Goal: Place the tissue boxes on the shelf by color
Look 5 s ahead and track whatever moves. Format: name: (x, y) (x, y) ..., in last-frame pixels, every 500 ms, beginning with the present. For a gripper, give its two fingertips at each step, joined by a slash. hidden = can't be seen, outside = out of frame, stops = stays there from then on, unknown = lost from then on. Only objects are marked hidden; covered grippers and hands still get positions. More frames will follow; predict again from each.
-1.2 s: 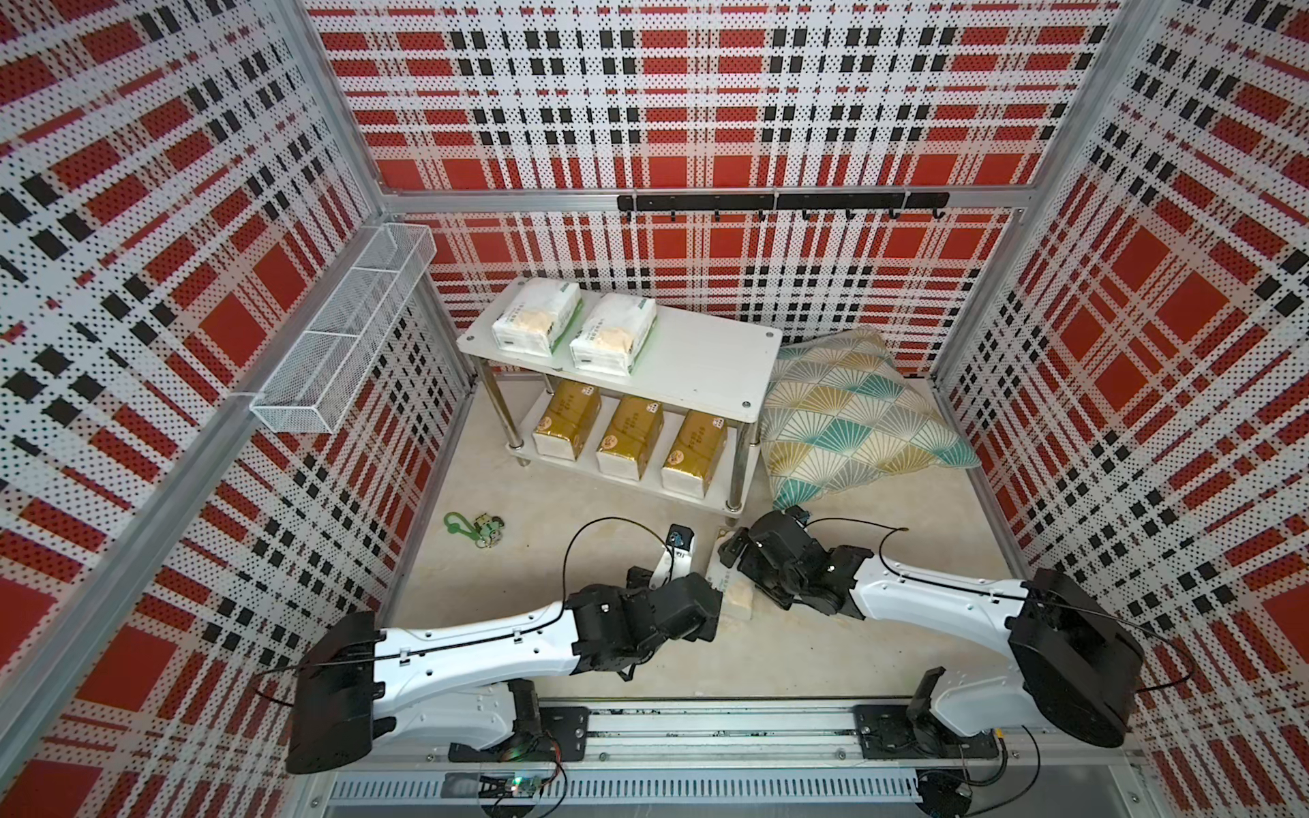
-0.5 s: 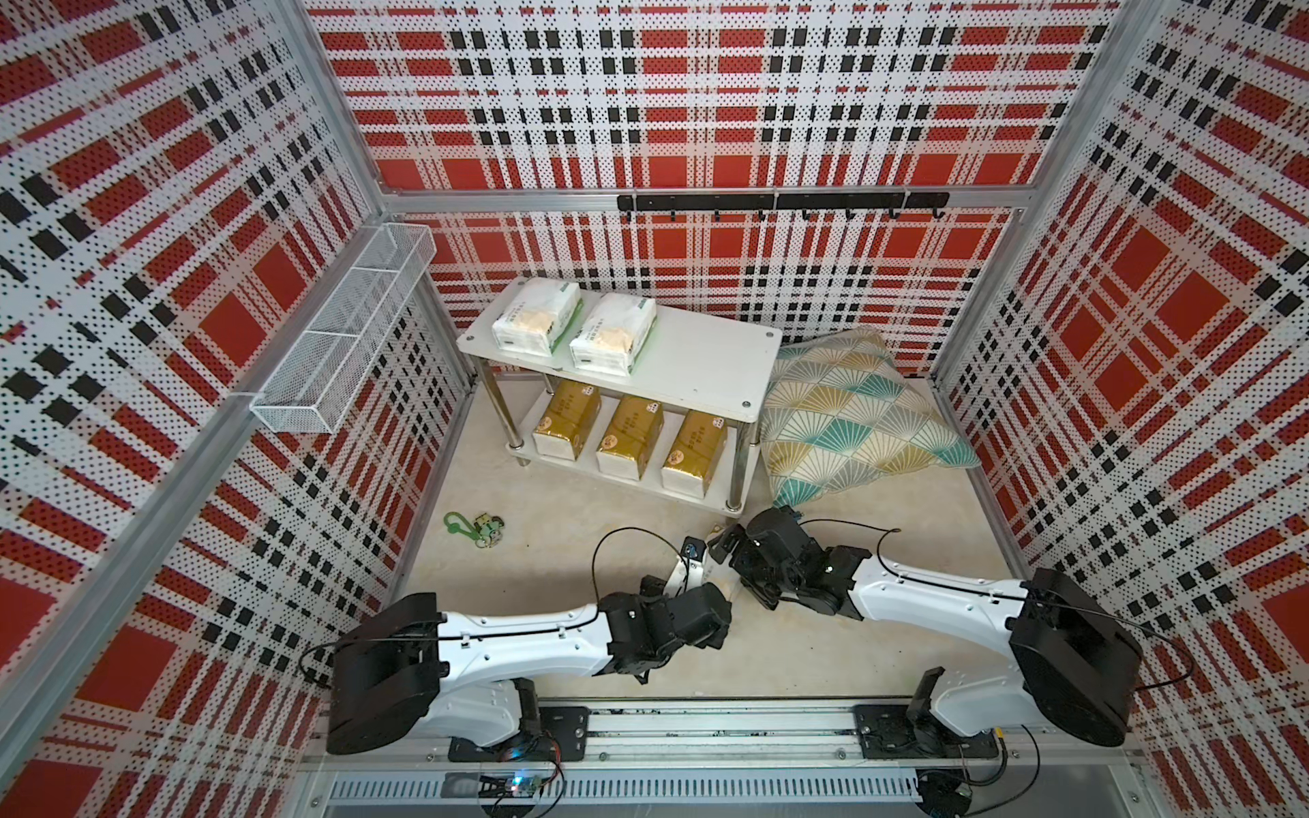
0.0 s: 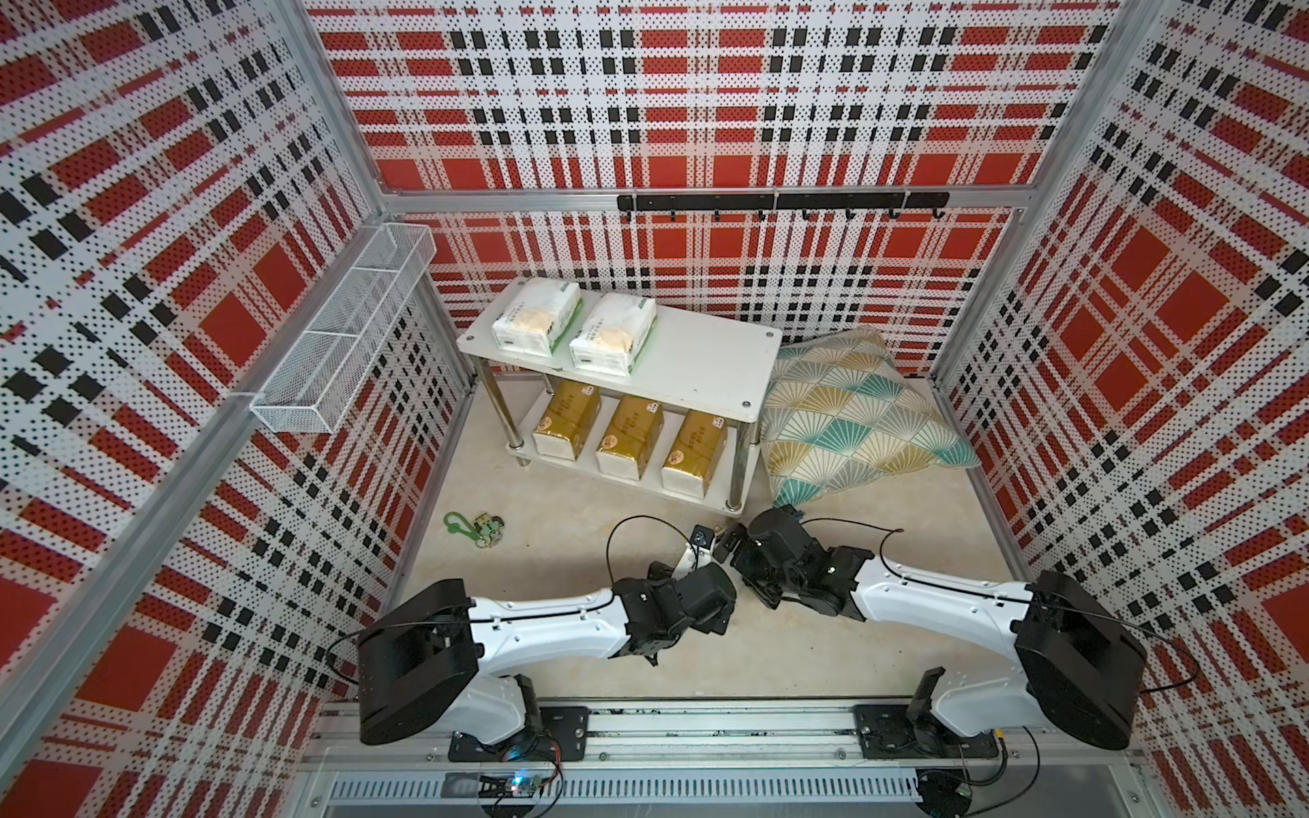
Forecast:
white tissue pack: (704, 562) (704, 562) (704, 562) (710, 564) (719, 572) (728, 579) (718, 564) (720, 456) (712, 395) (706, 352) (708, 341)
robot's left gripper: (675, 575)/(726, 595) (680, 574)/(730, 596) (686, 570)/(736, 592) (688, 575)/(737, 599) (703, 578)/(747, 601) (698, 590)/(739, 614) (683, 575)/(725, 599) (679, 479)/(729, 498) (663, 411)/(716, 429) (667, 366)/(716, 381) (674, 352)/(725, 366)
robot's right gripper: (709, 546)/(744, 579) (712, 547)/(749, 579) (713, 549)/(750, 581) (720, 556)/(759, 588) (738, 554)/(780, 583) (742, 506)/(781, 535) (780, 496)/(820, 527) (787, 522)/(835, 546) (780, 529)/(828, 552) (771, 531)/(819, 552) (765, 533)/(813, 553)

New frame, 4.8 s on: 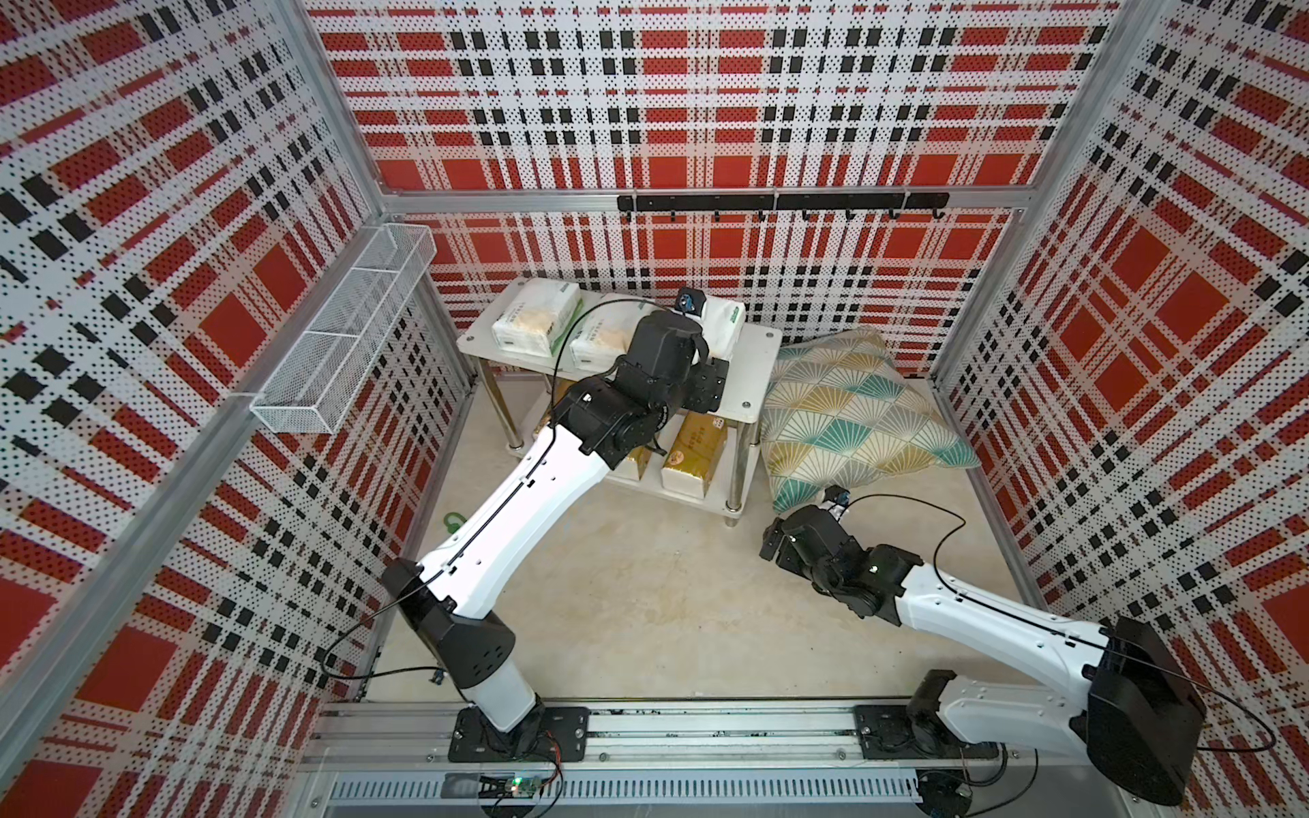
robot's left gripper: (672, 355)/(720, 368) (672, 352)/(728, 367) (675, 354)/(735, 371) (671, 352)/(732, 368) (665, 343)/(729, 358) (627, 331)/(697, 341) (563, 410)/(632, 411) (527, 497)/(584, 484) (498, 501)/(550, 482) (489, 504)/(542, 487) (496, 493)/(549, 480)
robot's right gripper: (766, 533)/(814, 553) (765, 533)/(812, 553) (762, 531)/(809, 552) (762, 531)/(809, 552) (761, 531)/(808, 551) (763, 530)/(810, 550) (770, 518)/(821, 533) (806, 491)/(864, 497) (901, 476)/(960, 497) (867, 477)/(923, 484) (850, 483)/(902, 482)

